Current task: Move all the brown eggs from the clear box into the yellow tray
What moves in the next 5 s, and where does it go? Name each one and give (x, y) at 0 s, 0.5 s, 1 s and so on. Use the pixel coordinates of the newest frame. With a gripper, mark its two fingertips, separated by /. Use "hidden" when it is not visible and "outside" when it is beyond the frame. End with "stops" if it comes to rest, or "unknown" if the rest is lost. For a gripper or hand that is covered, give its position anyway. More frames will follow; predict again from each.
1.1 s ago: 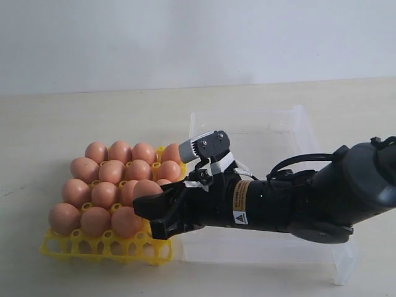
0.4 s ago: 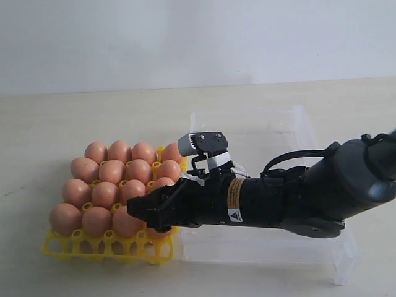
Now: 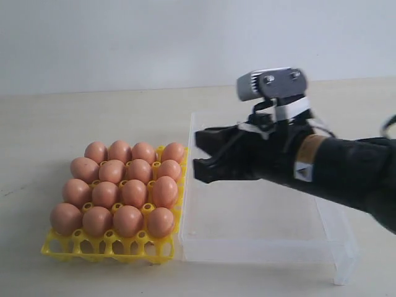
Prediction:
robot's right gripper: (198, 136)/(206, 134) outside outside outside outside outside outside outside outside outside outside

